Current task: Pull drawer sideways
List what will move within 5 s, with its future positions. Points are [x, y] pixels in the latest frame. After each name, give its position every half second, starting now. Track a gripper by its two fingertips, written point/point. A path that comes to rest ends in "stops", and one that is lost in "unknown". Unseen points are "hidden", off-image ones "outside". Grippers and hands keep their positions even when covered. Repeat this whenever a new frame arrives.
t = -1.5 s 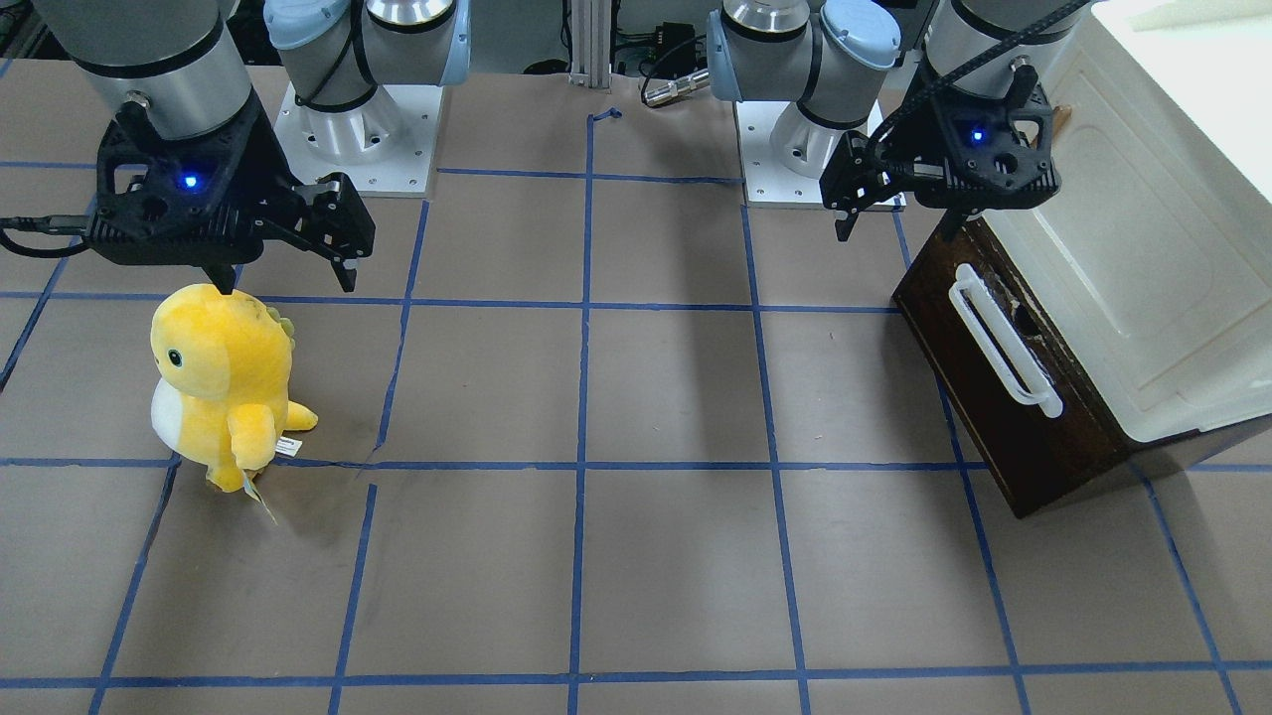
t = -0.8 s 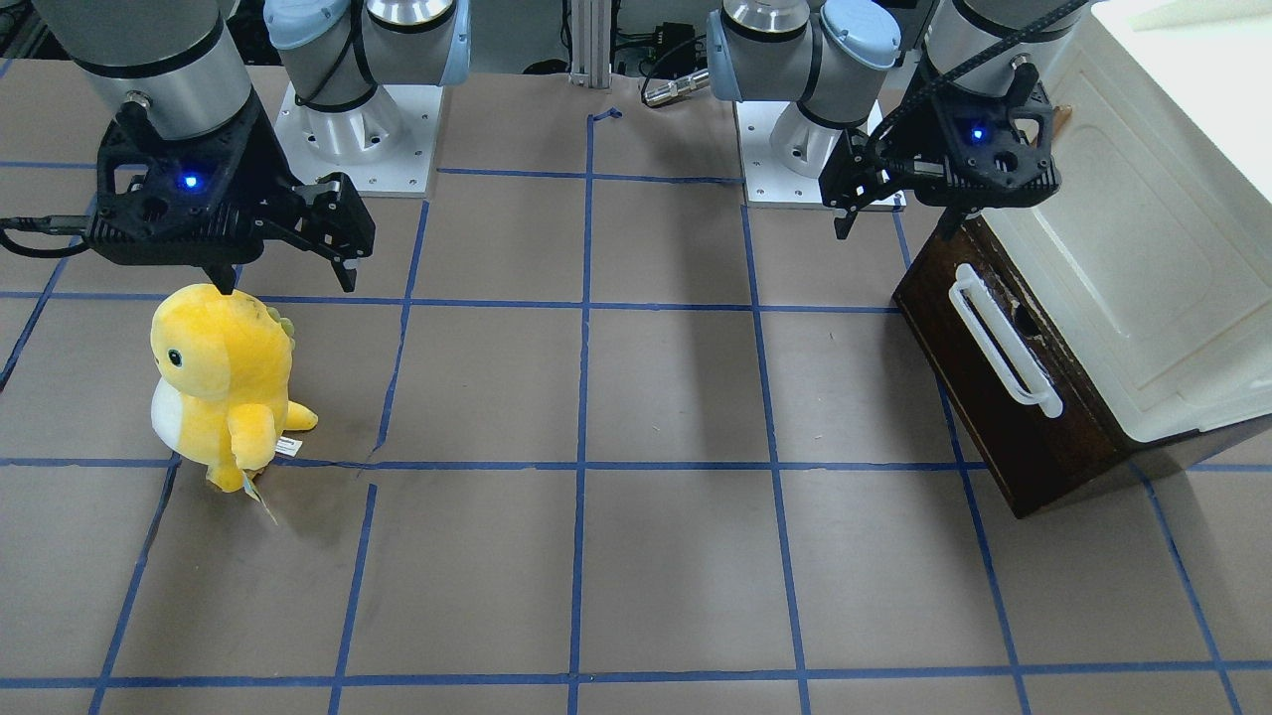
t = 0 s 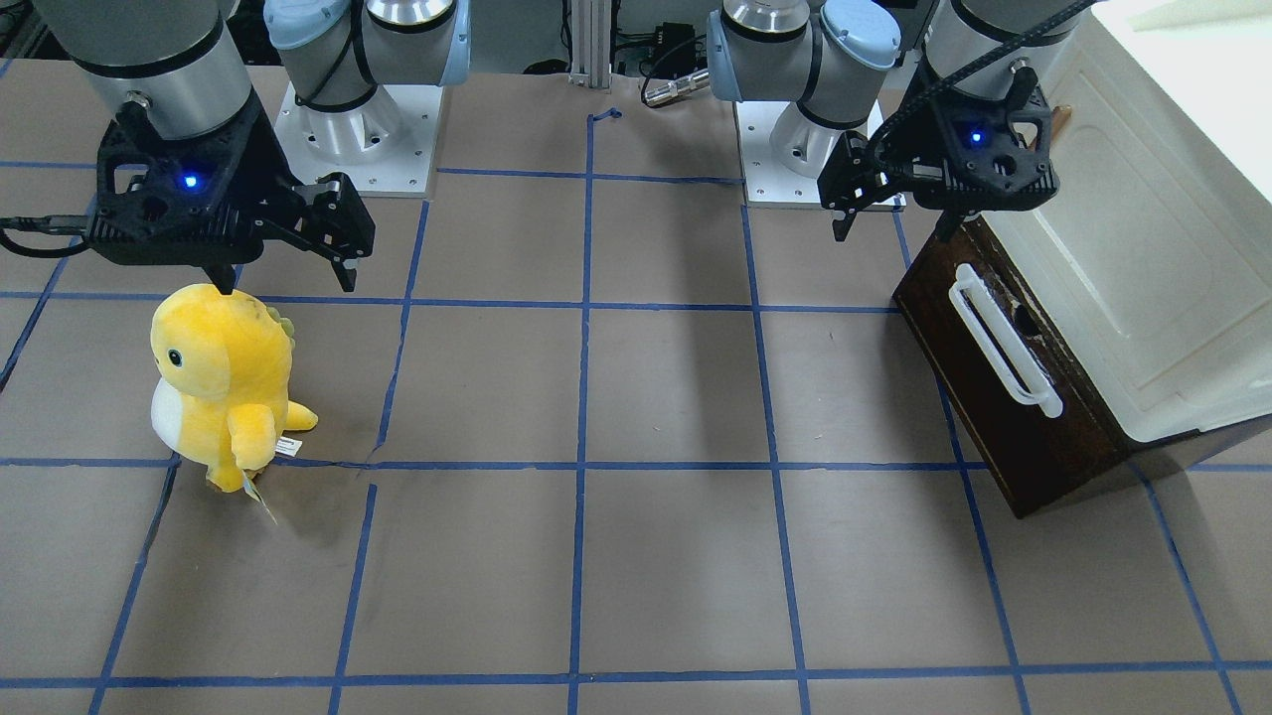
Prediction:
robot's left gripper: [937, 235]/[843, 236] [942, 235]/[848, 236] [945, 240]/[852, 242] [942, 266]/[849, 272] [935, 276]/[851, 304] [954, 290]/[880, 331] [975, 333]/[903, 373] [999, 346]/[932, 385] [1005, 347]/[945, 383] stops

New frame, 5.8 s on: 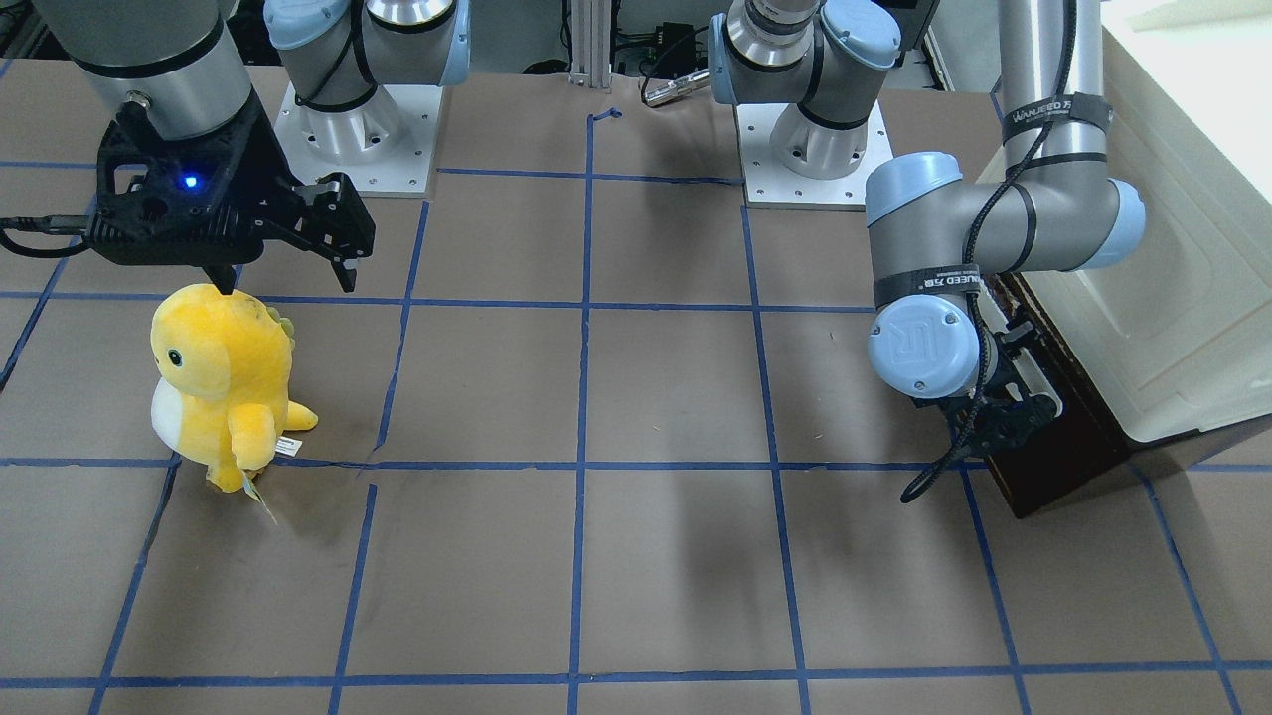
dark wooden drawer with white handle: [1095, 334] [1095, 334] [1095, 334] [1095, 334] [1095, 334] [1092, 335] [1089, 336] [1084, 337] [1075, 339] [1066, 342] [1056, 344]
robot's left gripper: [1009, 348]/[964, 376] [1007, 350]/[965, 376] [1007, 350]/[968, 374] [1005, 351]/[976, 369] [999, 354]/[983, 364] [996, 356]/[985, 363] [993, 358]/[981, 366] [986, 361]/[974, 368] [979, 362]/[967, 369] [976, 361]/[964, 368] [964, 362]/[953, 370]

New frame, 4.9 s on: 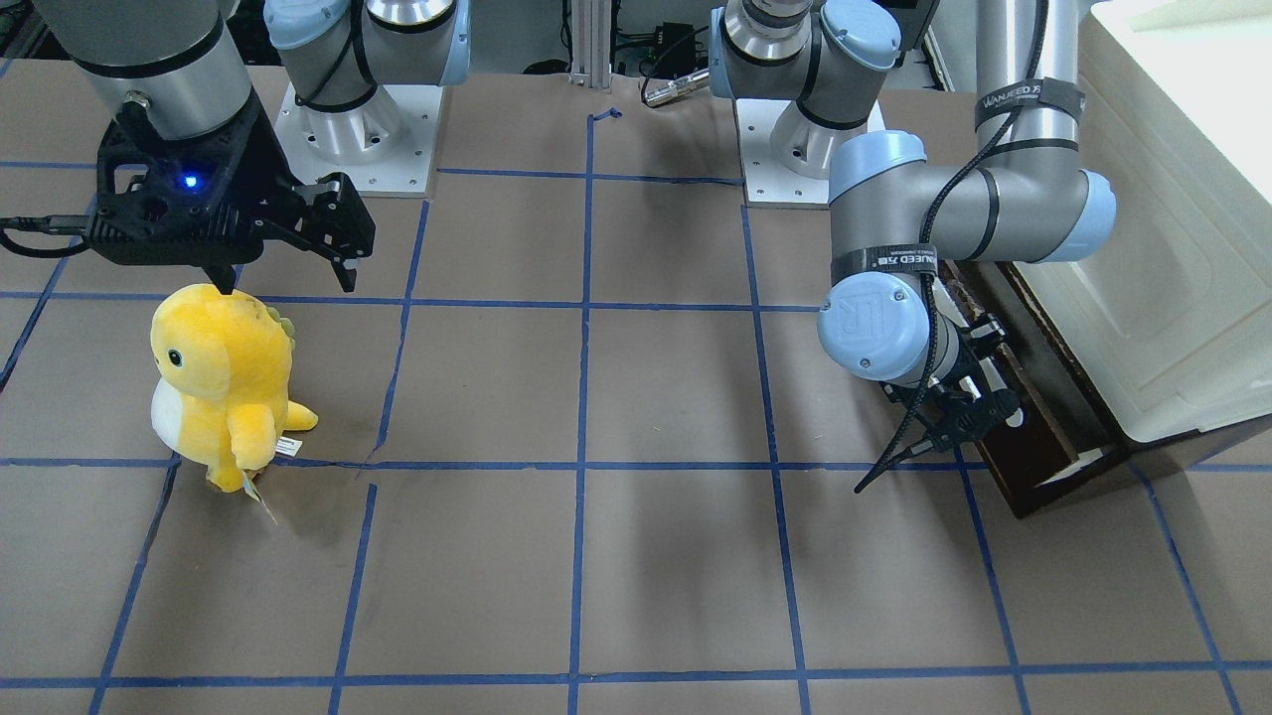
dark wooden drawer with white handle: [1059, 344] [1046, 346] [1034, 349] [1022, 352] [1016, 354] [1009, 356] [1002, 358] [990, 361] [978, 363] stops
robot's left gripper: [966, 362]/[955, 369] [955, 364]/[944, 371] [940, 365]/[929, 372] [926, 367]/[915, 375] [928, 371]/[916, 378] [922, 373]/[910, 381] [907, 380]/[896, 388] [890, 384]/[879, 392] [882, 386]/[871, 393] [894, 373]/[852, 401] [887, 346]/[816, 391]

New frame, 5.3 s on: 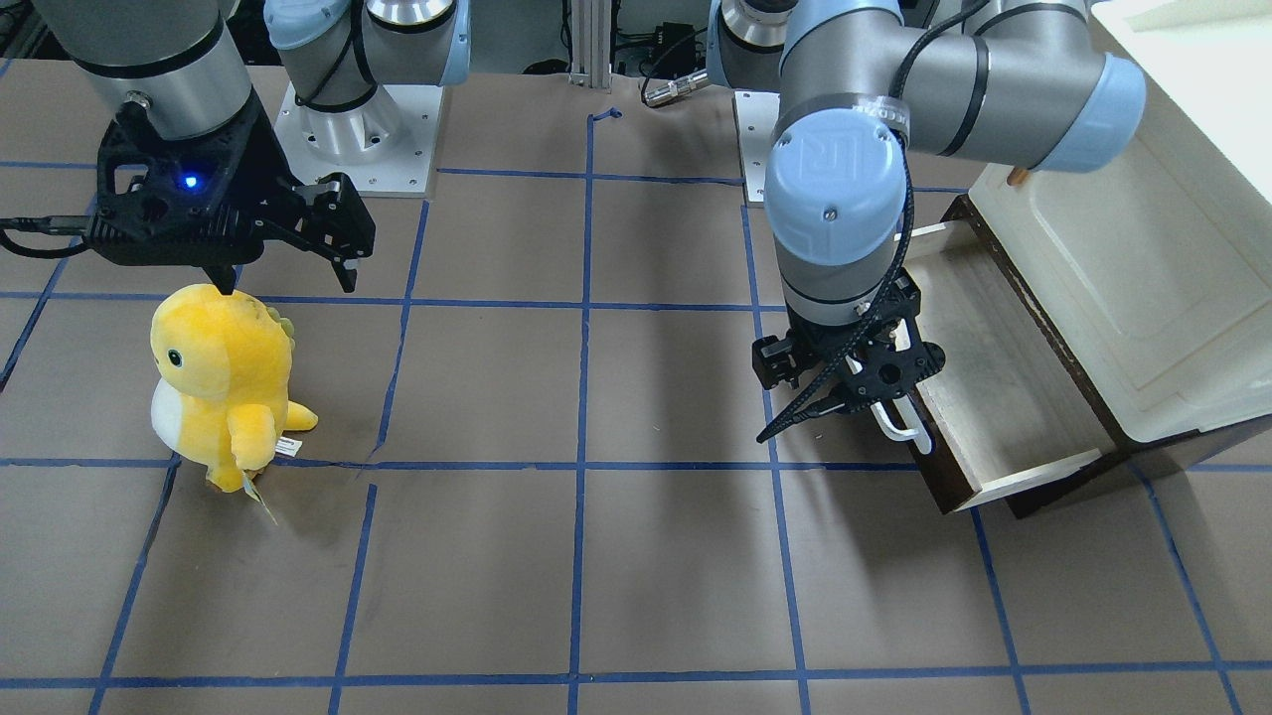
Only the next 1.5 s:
robot's left gripper: [877, 337]/[799, 378] [875, 316]/[781, 338] [917, 275]/[819, 282] [964, 244]/[864, 242]

